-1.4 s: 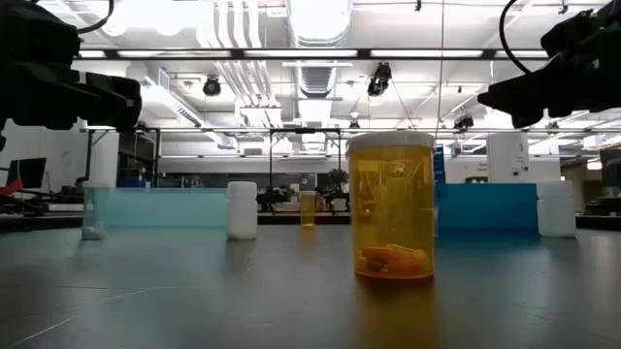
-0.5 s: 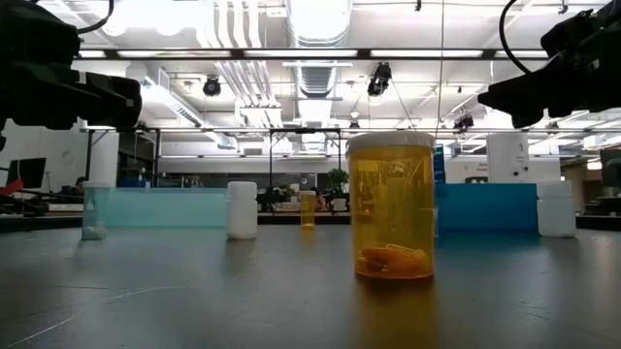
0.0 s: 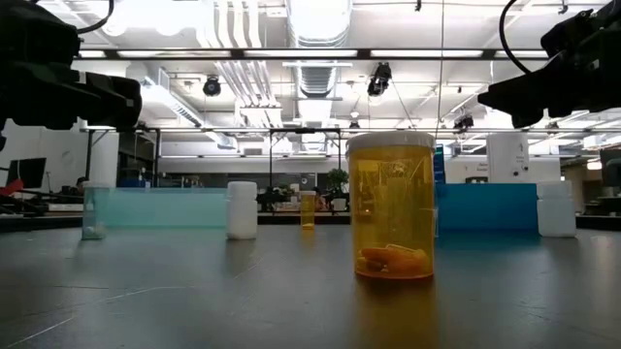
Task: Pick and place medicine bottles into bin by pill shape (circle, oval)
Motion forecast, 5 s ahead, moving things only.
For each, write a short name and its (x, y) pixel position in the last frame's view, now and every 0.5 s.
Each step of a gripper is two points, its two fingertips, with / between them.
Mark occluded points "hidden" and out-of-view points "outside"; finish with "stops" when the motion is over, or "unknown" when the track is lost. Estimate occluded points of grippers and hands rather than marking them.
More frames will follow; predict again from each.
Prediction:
left gripper: (139, 103)/(136, 95) (139, 103)/(136, 95) (139, 103)/(136, 95) (139, 103)/(136, 95) (139, 103)/(136, 95) (140, 74)/(145, 53) (132, 46)/(133, 12) (127, 41)/(108, 9) (136, 27)/(114, 5) (213, 18)/(188, 8) (244, 44)/(235, 33)
right gripper: (477, 98)/(480, 100) (477, 98)/(480, 100) (477, 98)/(480, 100) (481, 92)/(480, 101) (488, 82)/(480, 103) (476, 89)/(475, 110) (474, 82)/(476, 94) (485, 41)/(486, 54) (503, 2)/(502, 12) (506, 0)/(506, 6) outside

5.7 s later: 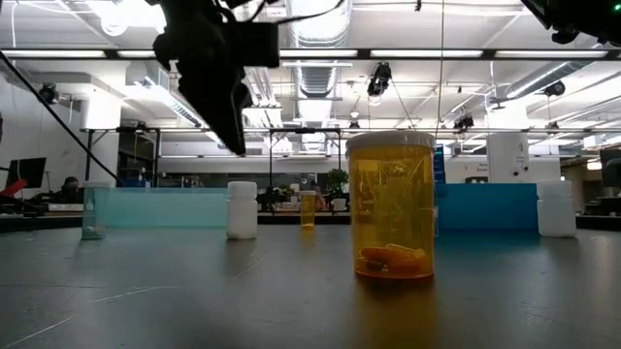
white pill bottle: (242, 210) (242, 210) (242, 210) (244, 208) (295, 40) hidden hidden hidden hidden hidden (258, 81)
left gripper: (241, 156)/(244, 149) (241, 175)/(246, 170) (242, 194)/(247, 190) (245, 193)/(251, 189) (289, 18)/(283, 28) outside outside outside outside outside (244, 80)/(261, 78)

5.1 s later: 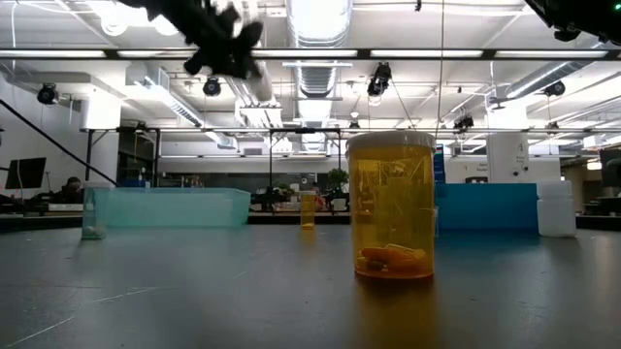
white pill bottle: (258, 81) (226, 142) (193, 204) hidden hidden hidden hidden hidden hidden hidden hidden
left gripper: (244, 80)/(261, 78) (215, 136)/(231, 135) (186, 193)/(202, 193) (189, 194)/(206, 194) (203, 156)/(219, 156) (226, 99)/(231, 101) (235, 68)/(231, 71) (221, 62)/(217, 65) (206, 52)/(203, 55) (200, 50)/(197, 53) (200, 49)/(197, 52)
right gripper: outside outside outside outside outside outside outside outside (317, 48)/(326, 56) (299, 105)/(311, 110) (296, 160)/(311, 164)

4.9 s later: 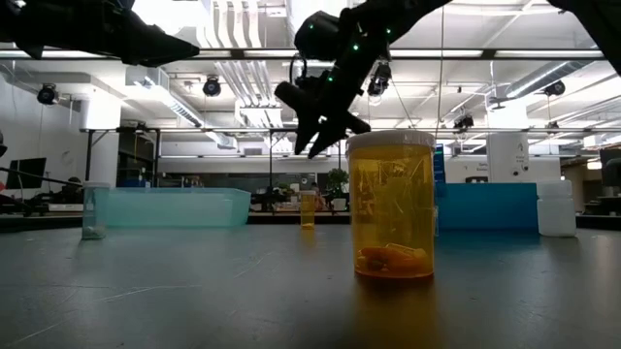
small amber pill bottle: (308, 209) (308, 209) (308, 209) (308, 209) (306, 209) (312, 182) (334, 142) (371, 142) (415, 151) hidden hidden
left gripper: (200, 49)/(197, 52) (200, 49)/(197, 52) (200, 49)/(197, 52) (200, 49)/(197, 52) (200, 49)/(197, 52) (200, 49)/(197, 52) (200, 49)/(197, 52) (200, 49)/(197, 52) (200, 49)/(198, 52) (206, 54)/(203, 57) (213, 60)/(210, 63)
right gripper: (296, 154)/(310, 158) (296, 183)/(317, 185) (294, 201)/(317, 203) (294, 200)/(315, 202) (296, 201)/(313, 200) (302, 172)/(319, 172) (325, 135)/(341, 135) (362, 133)/(375, 132) (406, 142)/(418, 141) (425, 167)/(437, 167) (427, 190)/(438, 191)

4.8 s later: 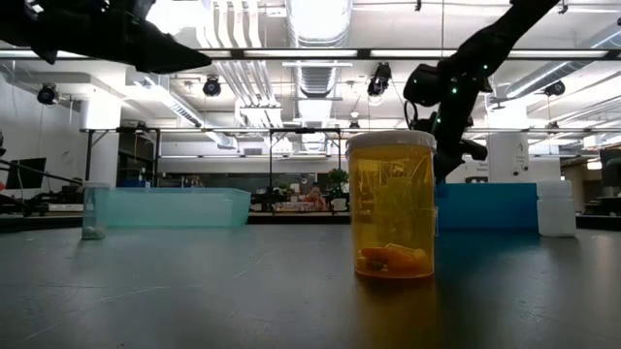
left gripper: (212, 60)/(209, 63) (214, 61)/(212, 64) (214, 61)/(212, 64) (215, 59)/(213, 62) (220, 59)/(217, 64) (236, 64)/(236, 76) (264, 71)/(264, 88) (311, 83)/(308, 97) (350, 105)/(344, 116) (373, 145)/(366, 151) (384, 168)/(376, 171)
right gripper: (425, 185)/(436, 186) (431, 197)/(441, 198) (433, 204)/(447, 205) (425, 186)/(443, 188) (414, 160)/(434, 165) (393, 103)/(405, 115) (380, 71)/(384, 85) (415, 32)/(412, 46) (442, 2)/(434, 17) stops

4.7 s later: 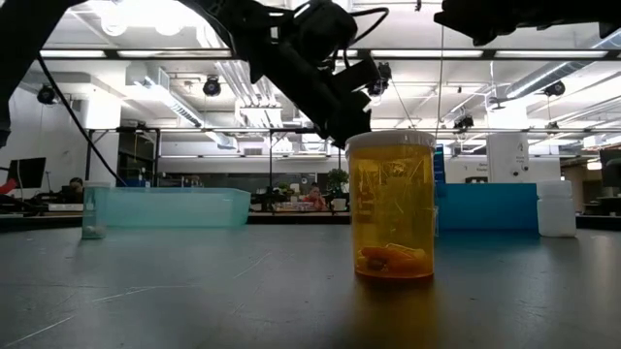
clear pill bottle: hidden hidden hidden hidden hidden hidden hidden hidden (186, 167) (175, 179) hidden
left gripper: (382, 161)/(375, 165) (386, 173)/(378, 175) (389, 185)/(381, 185) (393, 198)/(384, 196) (394, 194)/(387, 193) (373, 160)/(367, 160) (318, 154)/(317, 154) (257, 156)/(262, 157) (195, 158)/(206, 159) (168, 170)/(185, 172) (159, 183)/(178, 185)

